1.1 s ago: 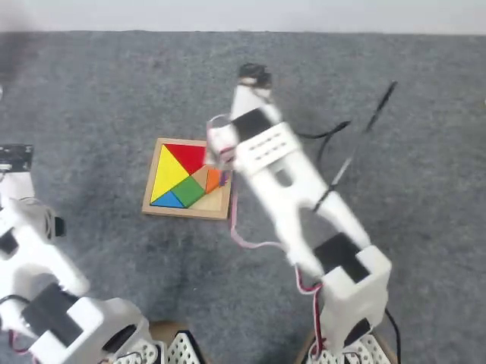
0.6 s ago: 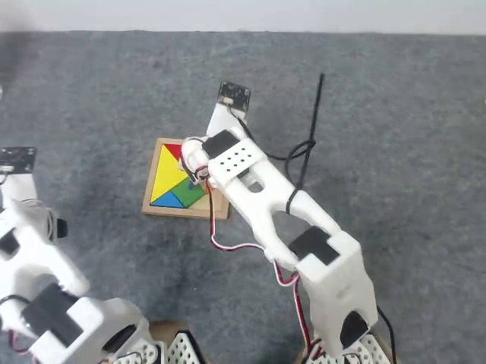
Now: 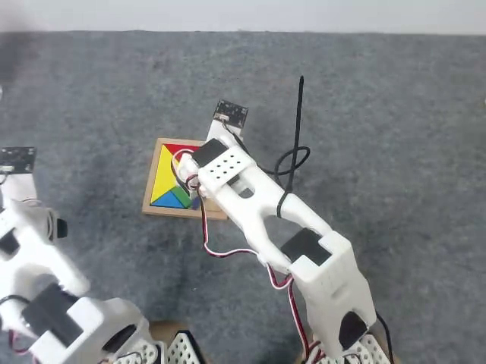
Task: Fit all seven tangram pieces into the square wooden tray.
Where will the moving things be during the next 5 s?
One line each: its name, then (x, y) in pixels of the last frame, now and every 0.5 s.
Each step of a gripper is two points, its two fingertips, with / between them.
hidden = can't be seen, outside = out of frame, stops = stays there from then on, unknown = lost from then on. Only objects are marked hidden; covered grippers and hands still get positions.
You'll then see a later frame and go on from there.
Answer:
left gripper: (65, 223)/(65, 233) (65, 223)/(65, 233) (65, 223)/(65, 233) (70, 222)/(70, 232) (73, 222)/(72, 232) (87, 211)/(83, 214) (120, 210)/(113, 209) (142, 216)/(135, 216) (153, 221)/(147, 221) (155, 227)/(148, 227) (157, 233)/(150, 234)
right gripper: (200, 196)/(217, 196) (200, 195)/(218, 196) (200, 194)/(218, 196) (197, 196)/(214, 198) (192, 197)/(208, 199) (185, 189)/(201, 188) (229, 190)/(245, 186) (285, 203)/(300, 200) (326, 219)/(340, 216) (335, 227)/(348, 225) (344, 235)/(355, 234)

